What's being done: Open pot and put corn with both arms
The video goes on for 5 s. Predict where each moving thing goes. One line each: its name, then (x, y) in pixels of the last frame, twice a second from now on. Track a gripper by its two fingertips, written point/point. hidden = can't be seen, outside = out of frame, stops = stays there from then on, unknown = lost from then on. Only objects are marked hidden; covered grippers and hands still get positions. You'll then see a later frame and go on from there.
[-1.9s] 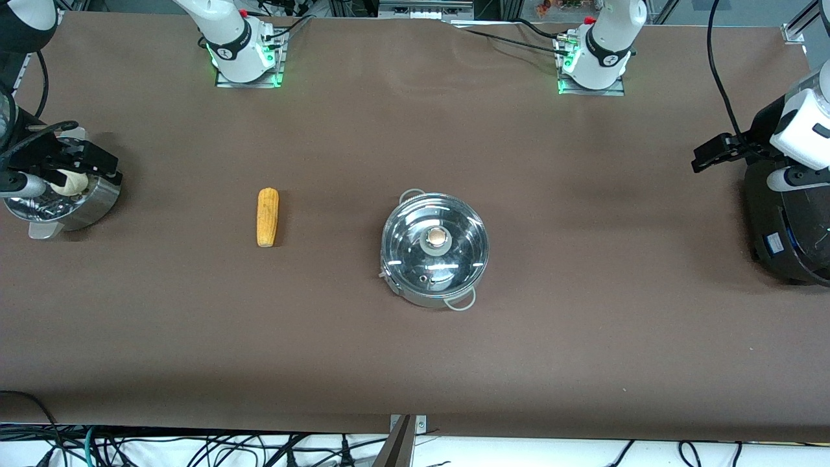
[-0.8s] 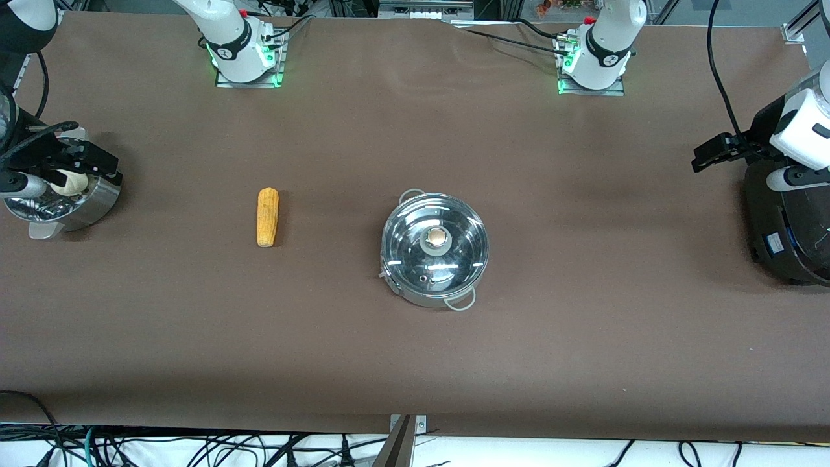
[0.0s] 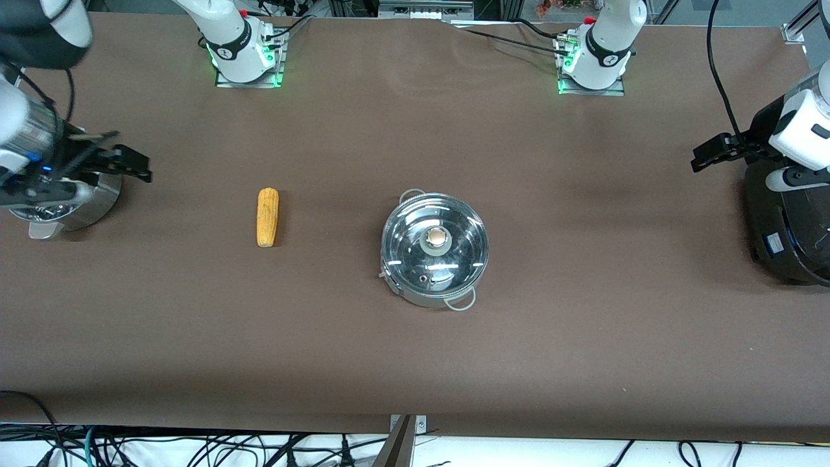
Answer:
yellow corn cob: (267, 217) (267, 217) (267, 217) (267, 217) (267, 217) (263, 220) (242, 216) (232, 205) (227, 195) (243, 199) (327, 221)
glass pot lid with knob: (434, 243) (434, 243) (434, 243) (434, 243) (434, 243) (434, 243) (434, 243) (436, 243) (442, 243) (489, 233) (578, 221)
robot's left gripper: (695, 166)/(745, 160) (679, 168)/(727, 161) (548, 196)/(593, 186) (457, 225)/(496, 213) (418, 232)/(454, 218) (415, 237)/(449, 224) (419, 243)/(449, 231) (424, 244)/(444, 235) (428, 244)/(447, 237) (481, 228)/(504, 222) (612, 188)/(638, 186)
robot's right gripper: (98, 181)/(146, 178) (205, 203)/(245, 204) (240, 210)/(274, 211) (253, 215)/(280, 216) (262, 216)/(277, 216) (260, 220)/(273, 220) (236, 214)/(251, 214) (217, 198)/(233, 198) (222, 192)/(239, 192) (223, 192)/(240, 192) (315, 207)/(330, 208)

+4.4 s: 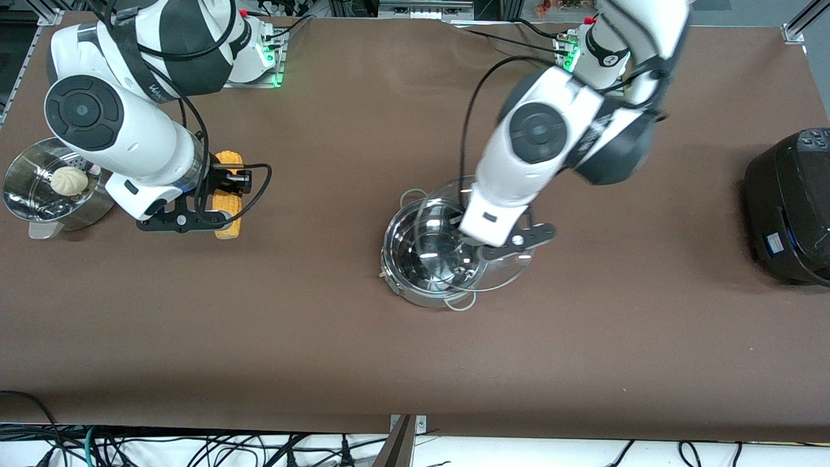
yellow corn cob: (228, 195) (312, 217) (396, 239) (419, 245) (431, 247) (442, 250) stops
glass pot lid with knob: (473, 235) (563, 223) (652, 212) (651, 217) (633, 225) (614, 233) stops
robot's left gripper: (462, 231)/(485, 224) (589, 194)/(615, 191) (672, 202)/(694, 202) (626, 212)/(645, 212) (612, 228)/(629, 228) (613, 227)/(642, 227) (653, 196)/(695, 197) (692, 153)/(740, 153) (693, 150)/(743, 147) (689, 148)/(740, 143) (688, 144)/(739, 139)
robot's right gripper: (222, 193)/(239, 192) (292, 203)/(308, 204) (396, 234)/(410, 235) (428, 258)/(440, 259) (427, 254)/(450, 255) (409, 240)/(446, 242) (323, 205)/(366, 210) (219, 202)/(268, 206) (159, 201)/(207, 201) (97, 173)/(145, 178) (77, 159)/(127, 165)

